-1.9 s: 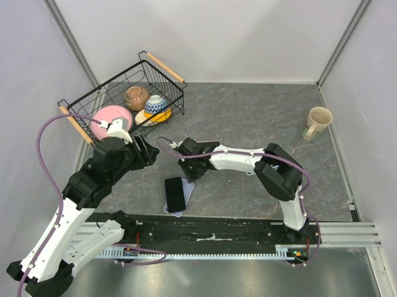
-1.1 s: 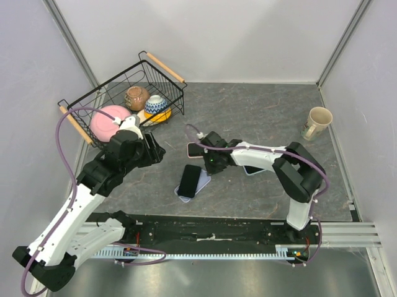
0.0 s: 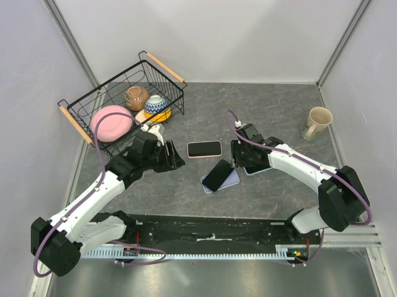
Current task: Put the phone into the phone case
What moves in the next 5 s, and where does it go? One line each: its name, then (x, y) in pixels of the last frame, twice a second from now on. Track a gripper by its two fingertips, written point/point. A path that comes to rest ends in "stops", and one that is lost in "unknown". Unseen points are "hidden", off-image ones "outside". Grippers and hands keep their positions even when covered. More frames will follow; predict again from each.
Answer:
black phone: (218, 175) (218, 175) (218, 175) (218, 175) (220, 174) (223, 172) (219, 161) (197, 143) (196, 140) (205, 140) (210, 142)
robot's left gripper: (174, 165)/(184, 163) (190, 182)/(198, 179) (204, 188)/(211, 185) (207, 190)/(213, 187) (207, 188)/(212, 185) (211, 186)/(213, 184) (213, 169)/(213, 169) (186, 149)/(186, 149) (184, 150)/(184, 150) (191, 150)/(191, 150) (194, 152)/(194, 152)
robot's right gripper: (233, 165)/(242, 164) (226, 164)/(237, 163) (222, 161)/(233, 161) (224, 164)/(232, 163) (227, 164)/(230, 164) (232, 164)/(234, 164) (225, 164)/(232, 164) (222, 141)/(237, 140) (219, 137)/(234, 134) (217, 139)/(222, 132) (219, 140)/(221, 135)

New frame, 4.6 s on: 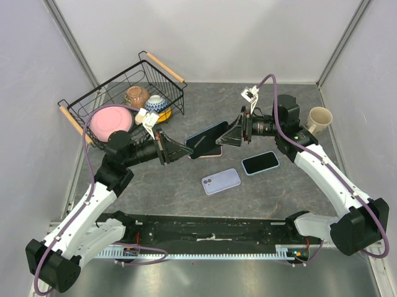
black phone: (208, 140) (211, 143) (215, 142) (221, 138) (242, 141) (252, 145) (252, 146) (251, 147) (250, 147) (249, 147) (246, 147)
lavender phone case: (221, 181) (221, 181) (221, 181) (221, 181) (221, 181) (221, 181) (222, 179) (222, 174) (214, 176) (216, 181) (216, 181)
robot's left gripper: (192, 150)/(192, 150) (194, 152)/(194, 152) (194, 152)/(194, 152) (187, 148)/(195, 152) (188, 169)/(200, 168) (196, 181)/(202, 182) (203, 178)/(207, 178) (206, 177)/(206, 177) (196, 173)/(196, 173) (198, 170)/(201, 174) (183, 154)/(193, 158)
robot's right gripper: (217, 140)/(220, 134) (220, 140)/(221, 137) (222, 142)/(222, 142) (226, 136)/(226, 136) (249, 140)/(249, 140) (254, 146)/(254, 146) (254, 146)/(254, 146) (254, 147)/(254, 147) (253, 147)/(253, 147) stops

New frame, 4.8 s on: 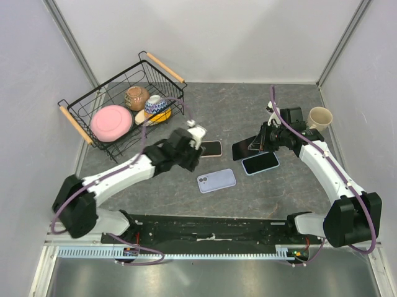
black phone: (247, 147) (244, 146) (237, 150) (222, 163) (218, 173) (216, 177) (214, 179) (212, 180) (213, 180) (211, 181) (208, 181)
robot's left gripper: (188, 156)/(198, 163) (176, 165)/(183, 163) (179, 165)/(184, 163) (180, 164)/(184, 162) (181, 164)/(185, 162) (181, 165)/(185, 163) (179, 165)/(184, 163) (180, 165)/(185, 164) (183, 170)/(189, 169) (191, 177)/(199, 177) (197, 182)/(203, 183)
robot's right gripper: (251, 147)/(251, 147) (248, 145)/(248, 145) (244, 149)/(244, 149) (227, 162)/(227, 162) (223, 174)/(223, 174) (222, 177)/(222, 177) (221, 178)/(221, 179) (217, 180)/(217, 180) (219, 180)/(219, 180) (219, 181)/(219, 181) (216, 182)/(216, 182)

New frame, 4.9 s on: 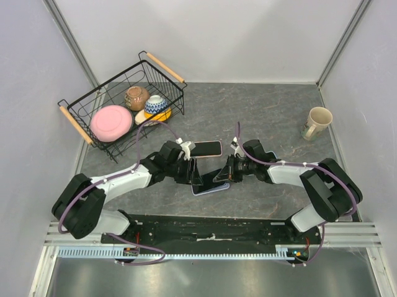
robot's left gripper: (196, 182)/(203, 183) (205, 182)/(205, 182) (210, 181)/(210, 181) (213, 180)/(213, 180) (214, 180)/(214, 180) (213, 181)/(213, 181) (216, 190)/(216, 190) (217, 193)/(217, 193) (215, 196)/(215, 196) (215, 189)/(215, 189) (208, 187)/(208, 187)
robot's right gripper: (216, 182)/(216, 182) (216, 182)/(216, 182) (217, 184)/(221, 185) (216, 183)/(225, 184) (218, 184)/(229, 183) (223, 183)/(231, 181) (223, 183)/(230, 181) (223, 183)/(229, 181) (222, 181)/(228, 180) (215, 170)/(225, 168) (225, 174)/(234, 173)

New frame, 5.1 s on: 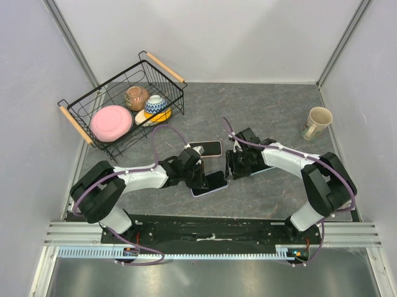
robot's left gripper: (209, 187)/(209, 187) (211, 187)/(211, 187) (212, 187)/(212, 187) (211, 187)/(211, 187) (208, 185)/(208, 185) (208, 186)/(208, 186) (209, 184)/(209, 184) (209, 183)/(209, 183) (204, 170)/(209, 170) (177, 177)/(185, 172) (176, 186)/(183, 180)
robot's right gripper: (225, 178)/(233, 178) (224, 183)/(229, 184) (225, 184)/(228, 184) (227, 183)/(229, 183) (222, 172)/(229, 172) (220, 173)/(224, 173) (223, 172)/(224, 172) (223, 172)/(224, 172) (220, 158)/(223, 158) (235, 151)/(249, 154) (236, 153)/(252, 157)

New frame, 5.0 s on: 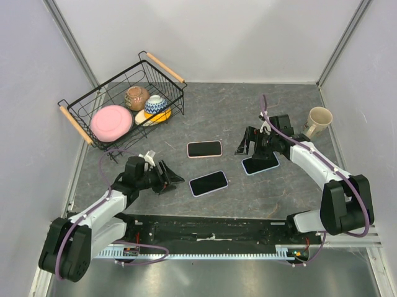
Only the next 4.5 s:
black phone: (208, 184) (208, 184) (208, 183) (208, 178) (206, 167) (207, 158) stops
lavender phone case: (208, 184) (208, 184) (208, 183) (208, 179) (206, 168) (207, 159) stops
phone in pink case: (205, 149) (205, 149) (205, 149) (205, 149) (203, 146) (201, 139) (199, 136) stops
robot's left gripper: (176, 186)/(183, 180) (182, 194)/(188, 190) (193, 193)/(197, 191) (195, 191)/(197, 189) (197, 180)/(198, 179) (196, 170)/(199, 168) (192, 162)/(198, 158) (180, 145)/(192, 143) (170, 140)/(182, 142) (169, 140)/(183, 144)
robot's right gripper: (236, 153)/(252, 156) (228, 177)/(241, 178) (223, 182)/(228, 182) (225, 177)/(226, 177) (220, 158)/(221, 159) (221, 151)/(223, 151) (217, 157)/(228, 158) (219, 142)/(234, 143) (232, 127)/(249, 126) (240, 124)/(258, 123)

